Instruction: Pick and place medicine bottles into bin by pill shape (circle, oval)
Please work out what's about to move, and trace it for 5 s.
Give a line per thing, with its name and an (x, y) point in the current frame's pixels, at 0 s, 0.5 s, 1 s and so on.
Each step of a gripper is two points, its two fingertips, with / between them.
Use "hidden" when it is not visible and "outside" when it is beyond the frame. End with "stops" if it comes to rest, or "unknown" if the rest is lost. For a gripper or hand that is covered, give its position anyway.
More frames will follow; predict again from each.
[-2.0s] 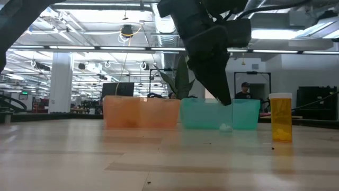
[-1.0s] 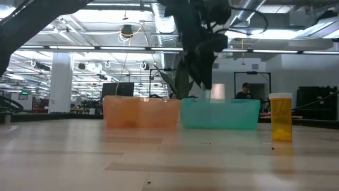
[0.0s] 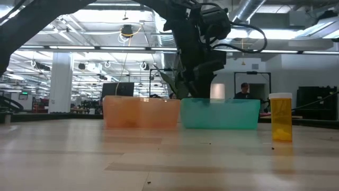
amber pill bottle with white cap: (281, 117) (281, 117) (281, 117) (281, 117) (281, 117) (278, 117) (278, 117) (274, 111) (246, 49) (226, 62) (233, 91)
robot's left gripper: (202, 105)/(207, 106) (203, 105)/(208, 106) (205, 86)/(212, 87) (242, 38)/(249, 23) (294, 79)/(310, 72) (280, 109)/(297, 111) (278, 107)/(292, 109) (275, 104)/(283, 105) (246, 50)/(252, 47) (224, 59)/(229, 57) (232, 86)/(237, 86)

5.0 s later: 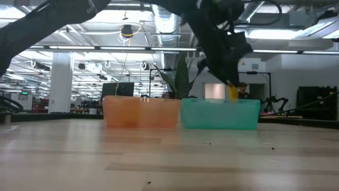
amber pill bottle with white cap: (233, 91) (231, 103) (230, 113) stops
robot's left gripper: (232, 86)/(237, 86) (233, 103)/(238, 104) (228, 106)/(232, 107) (227, 108)/(231, 109) (226, 108)/(231, 109) (227, 108)/(232, 109) (228, 108)/(233, 109) (228, 108)/(233, 109) (224, 107)/(234, 110) (228, 87)/(240, 87) (282, 24)/(302, 0)

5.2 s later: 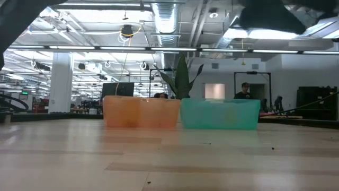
translucent teal pill bottle: hidden hidden hidden hidden hidden hidden (257, 51) (245, 80) (235, 108) (237, 114) (238, 114)
robot's left gripper: (306, 28)/(337, 4) outside outside outside outside (334, 77)/outside (239, 35)/(247, 32) (228, 79)/(236, 79) (236, 96)/(244, 96) (232, 104)/(240, 105) (234, 105)/(243, 106)

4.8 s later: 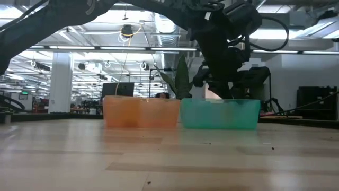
robot's left gripper: (233, 104)/(241, 106) (232, 105)/(245, 107) (234, 101)/(248, 102) (237, 90)/(251, 89) (239, 16)/(252, 4) outside (117, 3)/outside (91, 43)/(92, 31) (87, 64)/(88, 54) stops
robot's right gripper: outside outside outside outside outside outside outside outside (289, 2)/(274, 23) (281, 22)/(267, 42) (279, 33)/(267, 52)

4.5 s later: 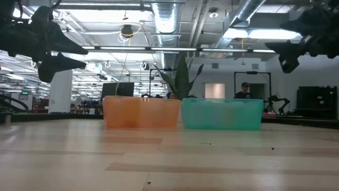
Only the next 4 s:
robot's right gripper: (281, 22)/(267, 42) (279, 33)/(267, 52) stops

